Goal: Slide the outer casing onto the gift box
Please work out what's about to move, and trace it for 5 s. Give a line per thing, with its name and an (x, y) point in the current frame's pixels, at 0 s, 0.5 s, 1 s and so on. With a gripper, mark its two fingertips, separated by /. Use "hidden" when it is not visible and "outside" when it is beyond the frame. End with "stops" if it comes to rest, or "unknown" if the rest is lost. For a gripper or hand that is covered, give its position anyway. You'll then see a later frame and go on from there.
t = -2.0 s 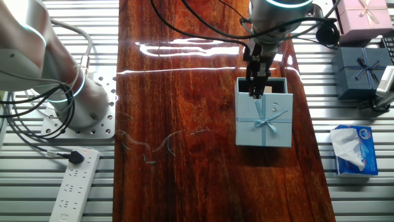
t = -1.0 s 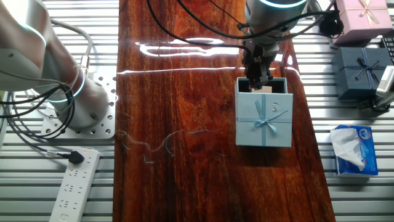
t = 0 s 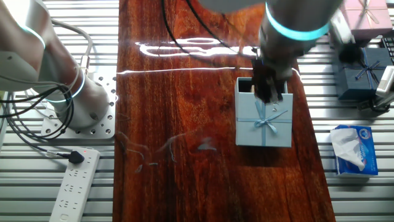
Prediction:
gripper: (259, 96)/(259, 96) (269, 116)/(269, 116) (272, 132)/(272, 132) (272, 136)/(272, 136) (272, 137)/(272, 137) (270, 136)/(270, 136) (271, 137)/(271, 137) (271, 137)/(271, 137) (270, 137)/(270, 137) (272, 150)/(272, 150) (271, 156)/(271, 156)

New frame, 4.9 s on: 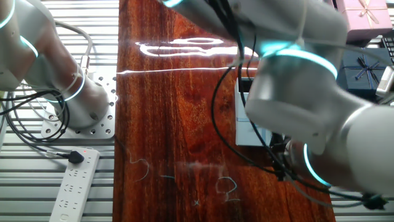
gripper: (271, 156)/(271, 156) (270, 157)/(270, 157) (268, 156)/(268, 156) (268, 154)/(268, 154) (266, 153)/(266, 153) (266, 153)/(266, 153) (266, 153)/(266, 153) (266, 153)/(266, 153) stops

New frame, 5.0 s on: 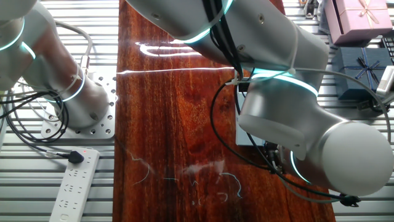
light blue gift box lid with bow: (264, 120) (264, 120) (264, 117) (264, 114) (264, 112) (264, 110) (263, 108) (263, 106) (263, 104) stops
gripper: (267, 150)/(267, 150) (266, 149)/(266, 149) (266, 147)/(266, 147) (266, 145)/(266, 145) (266, 142)/(266, 142) (266, 139)/(266, 139) (266, 137)/(266, 137) (266, 136)/(266, 136) (267, 134)/(267, 134) (266, 131)/(266, 131) (266, 130)/(266, 130)

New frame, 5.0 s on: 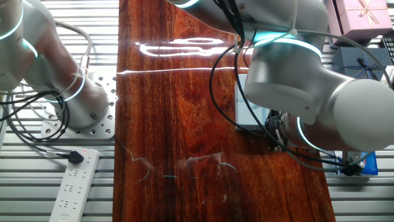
gripper: (266, 130)/(266, 130) (266, 128)/(266, 128) (267, 124)/(267, 124) (268, 110)/(268, 110) (266, 96)/(266, 96) (269, 90)/(269, 90) (271, 89)/(271, 89) (270, 90)/(270, 90) (270, 88)/(270, 88) (267, 81)/(267, 81) (265, 78)/(265, 78)

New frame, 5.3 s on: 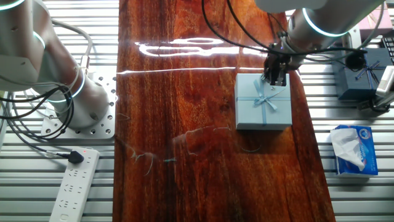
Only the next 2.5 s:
gripper: (264, 79)/(264, 79) (264, 80)/(264, 80) (264, 80)/(264, 80) (264, 77)/(264, 77) (263, 71)/(263, 71) (260, 65)/(260, 65)

